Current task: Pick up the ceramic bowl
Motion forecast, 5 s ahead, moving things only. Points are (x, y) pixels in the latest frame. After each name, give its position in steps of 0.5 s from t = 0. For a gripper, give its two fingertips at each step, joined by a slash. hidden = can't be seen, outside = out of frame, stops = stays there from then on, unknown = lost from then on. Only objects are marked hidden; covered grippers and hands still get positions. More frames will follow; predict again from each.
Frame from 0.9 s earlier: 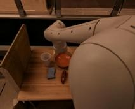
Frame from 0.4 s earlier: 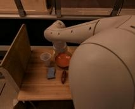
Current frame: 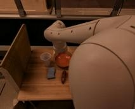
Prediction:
robot's right gripper: (56, 57)/(72, 55) (56, 57)/(72, 55) (56, 54)/(71, 52) (58, 45)/(72, 47) (61, 47)/(74, 48) (64, 52)/(77, 55) (67, 57)/(79, 59) (66, 58)/(79, 61) (66, 62)/(78, 64) (67, 64)/(77, 66) (70, 65)/(74, 66)

